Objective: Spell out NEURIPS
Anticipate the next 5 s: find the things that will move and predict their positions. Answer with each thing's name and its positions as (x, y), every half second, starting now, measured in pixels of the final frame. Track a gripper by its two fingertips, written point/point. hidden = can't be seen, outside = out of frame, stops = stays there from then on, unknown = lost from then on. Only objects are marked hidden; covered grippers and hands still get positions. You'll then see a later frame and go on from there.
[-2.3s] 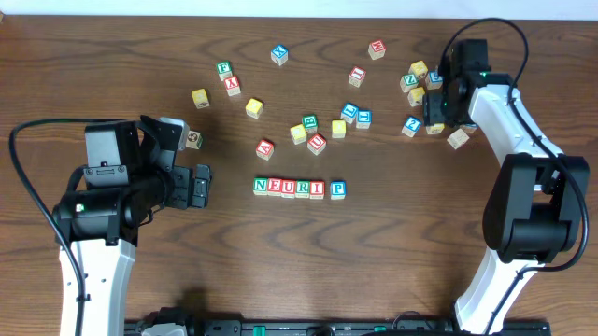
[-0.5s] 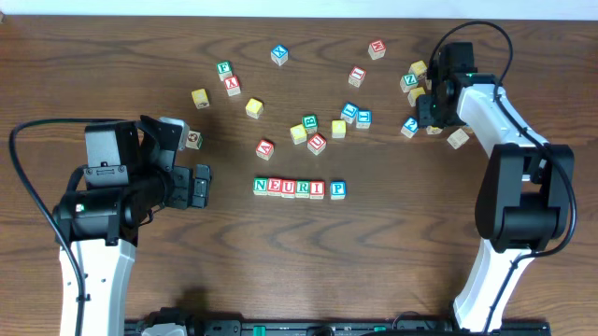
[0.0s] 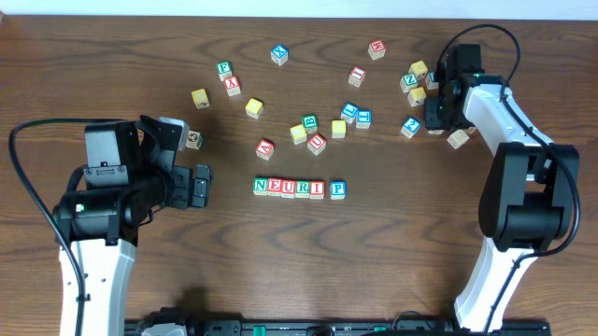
yellow S block: (435, 126) (438, 127) (445, 119) (424, 144) (404, 169) (392, 184) hidden hidden hidden hidden hidden
right gripper: (427, 124)/(448, 124) (430, 125)/(446, 125) (436, 118)/(452, 118) (416, 141)/(432, 144) (396, 164)/(411, 170) (382, 178)/(397, 185) (377, 177)/(392, 185) (374, 176)/(388, 184) (374, 177)/(388, 185) (372, 177)/(388, 185) (369, 176)/(392, 185)

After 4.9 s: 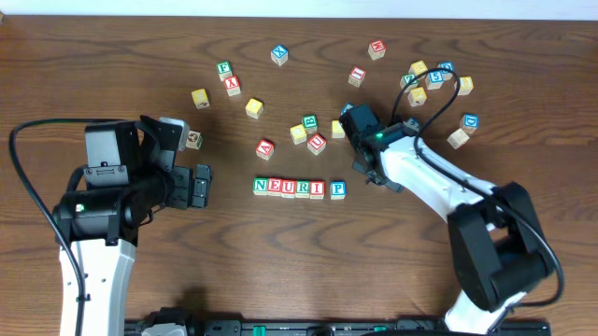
blue P block: (338, 189) (338, 189) (338, 189) (338, 189) (338, 189) (338, 189) (338, 189) (338, 190) (335, 190) (332, 190) (326, 192)
right gripper: (369, 175)/(392, 187) (369, 181)/(392, 179) (369, 187)/(392, 173) (372, 190)/(392, 176) (375, 184)/(389, 176) (369, 180)/(384, 175) (354, 183)/(370, 180) (348, 189)/(363, 187) (346, 191)/(362, 189) (342, 190)/(358, 189) (335, 193)/(351, 191)

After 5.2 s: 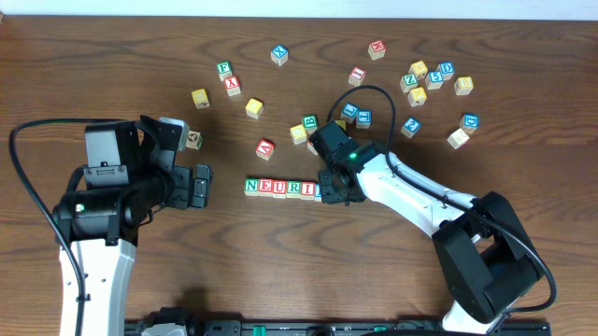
right gripper: (332, 194)/(348, 192) (333, 194)/(348, 192) (332, 194)/(350, 192) (332, 194)/(353, 192) (332, 193)/(355, 191) (334, 187)/(357, 185) (351, 191)/(374, 189) (349, 197)/(372, 195) (342, 204)/(365, 202) (336, 203)/(359, 202) (335, 203)/(356, 202)

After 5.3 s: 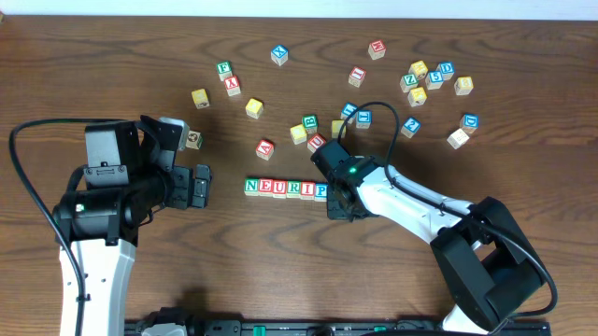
right gripper: (335, 203)/(354, 202) (335, 201)/(353, 201) (335, 200)/(352, 200) (335, 199)/(351, 199) (330, 193)/(346, 193) (329, 192)/(344, 192) (328, 191)/(345, 191) (330, 185)/(347, 185) (333, 178)/(344, 178) (332, 182)/(342, 182) (332, 182)/(341, 182)

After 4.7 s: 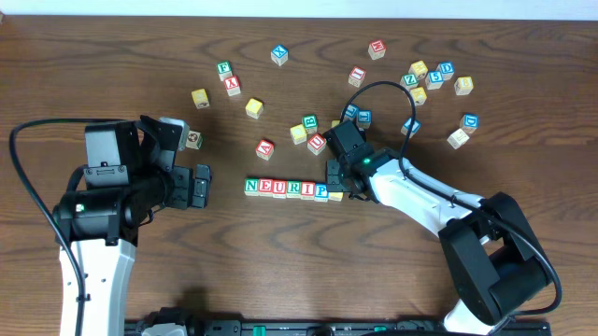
right gripper: (333, 183)/(342, 183) (331, 182)/(340, 182) (329, 183)/(338, 183) (328, 184)/(337, 184) (336, 184)/(346, 184) (344, 189)/(353, 189) stops

